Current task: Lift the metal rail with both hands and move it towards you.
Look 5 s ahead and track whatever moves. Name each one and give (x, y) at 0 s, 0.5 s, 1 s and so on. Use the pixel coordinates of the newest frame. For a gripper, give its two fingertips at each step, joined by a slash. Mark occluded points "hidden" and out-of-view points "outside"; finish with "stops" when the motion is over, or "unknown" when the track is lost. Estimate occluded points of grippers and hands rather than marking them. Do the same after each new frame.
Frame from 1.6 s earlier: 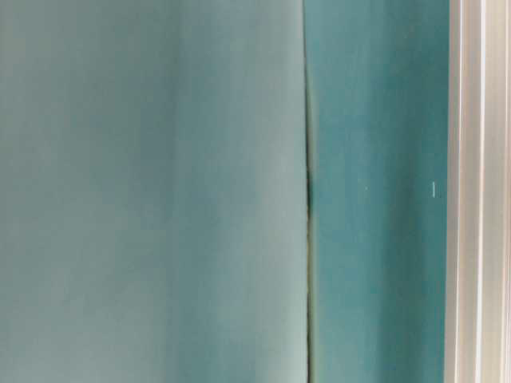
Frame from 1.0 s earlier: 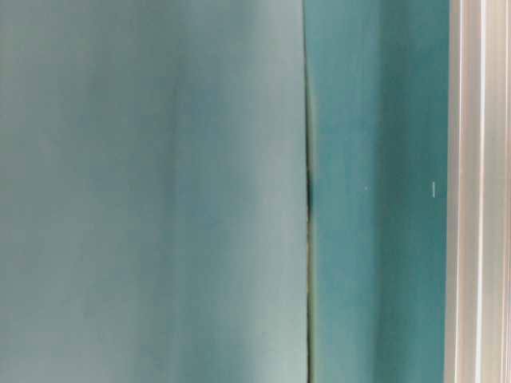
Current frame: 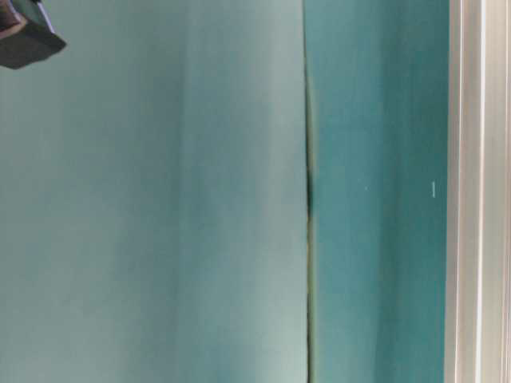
silver metal rail: (484, 191) (484, 191) (484, 191) (484, 191) (484, 191) (484, 191) (484, 191) (483, 191) (481, 191) (481, 191) (404, 191)

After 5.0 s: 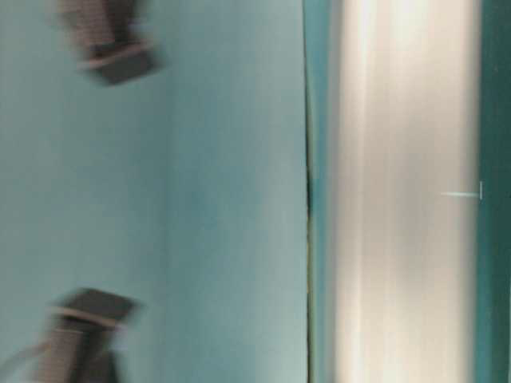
silver metal rail: (404, 191) hidden hidden hidden hidden (208, 177) (306, 181) (394, 183) (431, 188) (447, 191) (452, 192)
left gripper: outside outside outside outside outside (240, 379)/(216, 363) (339, 381)/(310, 366) (428, 381)/(395, 367) (462, 381)/(428, 378) (478, 381)/(442, 381) (482, 381)/(445, 381)

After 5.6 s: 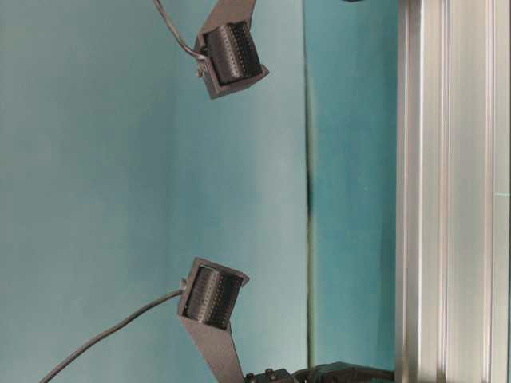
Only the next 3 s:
left gripper: (484, 381)/(447, 381) (483, 381)/(447, 380) (488, 381)/(448, 368) (472, 381)/(433, 367) (368, 381)/(341, 369) (237, 381)/(226, 380) outside
right gripper: outside outside outside (471, 0)/(435, 0) (379, 2)/(353, 13) (223, 1)/(214, 4) outside

